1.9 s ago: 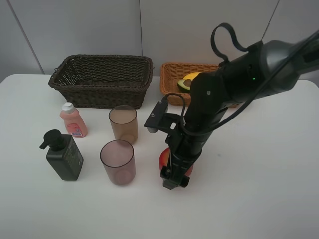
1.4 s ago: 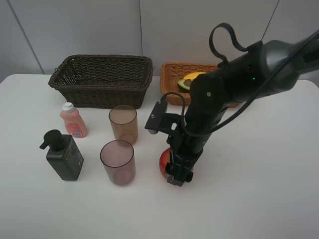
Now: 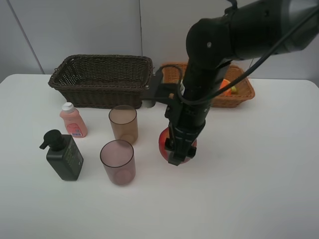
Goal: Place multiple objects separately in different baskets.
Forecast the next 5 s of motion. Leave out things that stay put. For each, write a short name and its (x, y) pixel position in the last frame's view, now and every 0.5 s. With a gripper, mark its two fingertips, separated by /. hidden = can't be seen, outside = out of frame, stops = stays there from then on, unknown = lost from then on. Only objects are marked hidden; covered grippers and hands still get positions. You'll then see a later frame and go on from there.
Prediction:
red apple: (177, 144) (186, 107) (194, 70) (199, 56) (201, 58) (203, 61) (202, 71) (200, 81) stops
avocado half: (190, 86) (190, 86) (190, 86) (190, 86) (190, 86) (190, 86) (185, 87) (180, 87) stops
right gripper: (174, 162)/(180, 139) (181, 123)/(189, 106) (188, 84)/(197, 72) (192, 70)/(201, 60) (194, 72)/(202, 62) (196, 74)/(203, 64) (195, 73)/(203, 69) (193, 72)/(202, 74) (202, 62)/(219, 60) (213, 51)/(241, 41) (234, 48)/(271, 33)

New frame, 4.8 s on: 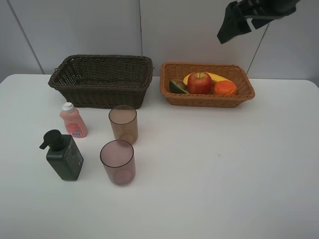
right gripper: (221, 43)/(256, 28) (261, 58)/(302, 43) (307, 134)/(318, 124) outside outside outside outside outside outside outside outside

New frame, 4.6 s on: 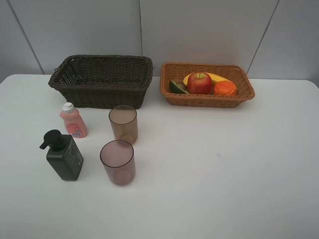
left gripper: outside outside outside outside (17, 68)/(8, 54) (42, 93)/(39, 76) (68, 118)/(71, 97) (69, 124)/(73, 103) (70, 130)/(74, 110) (71, 134)/(75, 115) (70, 131)/(73, 116)

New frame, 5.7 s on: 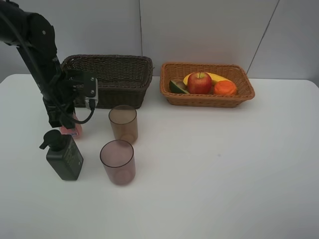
pink bottle with white cap: (69, 121) (64, 85) (62, 50) (70, 48) (77, 62) (103, 74) (116, 79) stops
left gripper: (69, 127)/(71, 118) (69, 88)/(66, 80) (70, 52)/(63, 47) (78, 50)/(71, 47) (85, 64)/(79, 60) (90, 67)/(80, 61) (92, 68)/(81, 61) (87, 61)/(74, 53) (86, 53)/(64, 42) (91, 52)/(57, 44) (88, 86)/(50, 80)

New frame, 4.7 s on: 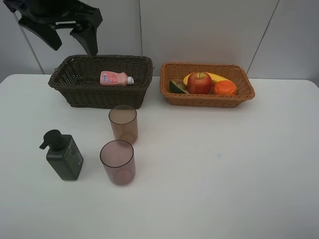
dark green pump bottle: (63, 155) (63, 155) (63, 155) (63, 155) (63, 155) (63, 155) (62, 157) (59, 143) (50, 106) (42, 69) (38, 36)
left gripper: (93, 55)/(56, 50) (85, 103)/(47, 97) (86, 140)/(47, 134) (82, 156)/(44, 152) (81, 159)/(44, 155) (80, 159)/(46, 156) (74, 158)/(52, 153) (71, 145)/(49, 140) (63, 108)/(40, 103) (55, 71)/(31, 67) (52, 40)/(28, 36)

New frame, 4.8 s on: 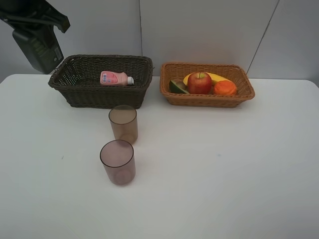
dark green pump bottle: (36, 43) (55, 36) (78, 49) (80, 56) (78, 70) (76, 80) stops
left gripper: (50, 46)/(25, 42) (67, 41)/(48, 37) (88, 54)/(73, 49) (91, 62)/(76, 56) (94, 62)/(79, 58) (96, 62)/(82, 59) (95, 59)/(81, 57) (93, 55)/(79, 50) (106, 62)/(82, 53) (119, 76)/(89, 64) (123, 94)/(94, 85)

